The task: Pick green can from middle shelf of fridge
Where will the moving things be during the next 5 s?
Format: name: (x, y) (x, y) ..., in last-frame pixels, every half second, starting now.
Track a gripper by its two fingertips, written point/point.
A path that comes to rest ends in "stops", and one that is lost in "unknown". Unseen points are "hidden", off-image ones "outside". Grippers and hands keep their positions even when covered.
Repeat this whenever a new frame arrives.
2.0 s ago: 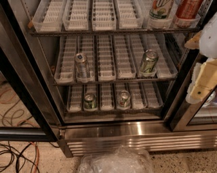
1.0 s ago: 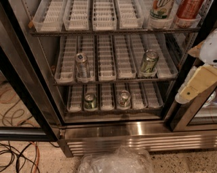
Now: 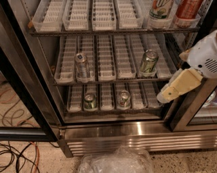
robot gripper: (160, 99)/(180, 56) (146, 93)/(175, 58) (134, 87)/(170, 61) (128, 85)/(166, 64) (122, 82)/(162, 66) (119, 81)/(160, 68) (119, 80)/(160, 69) (123, 81)/(166, 72) (129, 82)/(172, 75) (129, 81)/(172, 76) (123, 76)/(166, 73)

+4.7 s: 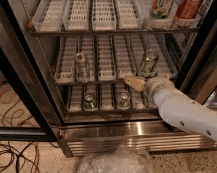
robot gripper: (125, 79)/(168, 75) (122, 74)/(165, 72) (124, 71)/(167, 71) (126, 69)/(170, 70) (127, 65)/(170, 69) (134, 64)/(164, 66) (141, 62)/(159, 64) (141, 62)/(159, 64) (141, 62)/(159, 64) (141, 62)/(159, 64) (135, 62)/(165, 65)

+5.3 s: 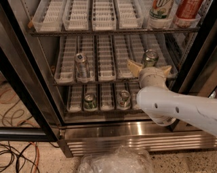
green can: (149, 63) (149, 63) (149, 63) (149, 63) (149, 63) (150, 61) (152, 59) (159, 57) (158, 58) (151, 60) (150, 62)
robot gripper: (129, 62)/(171, 67) (128, 61)/(170, 66) (129, 58)/(171, 64) (134, 58)/(164, 61) (139, 58)/(160, 60) (141, 56)/(162, 59) (142, 54)/(163, 58) (150, 52)/(171, 56) (150, 53)/(171, 57) (143, 55)/(164, 58) (142, 56)/(163, 59)

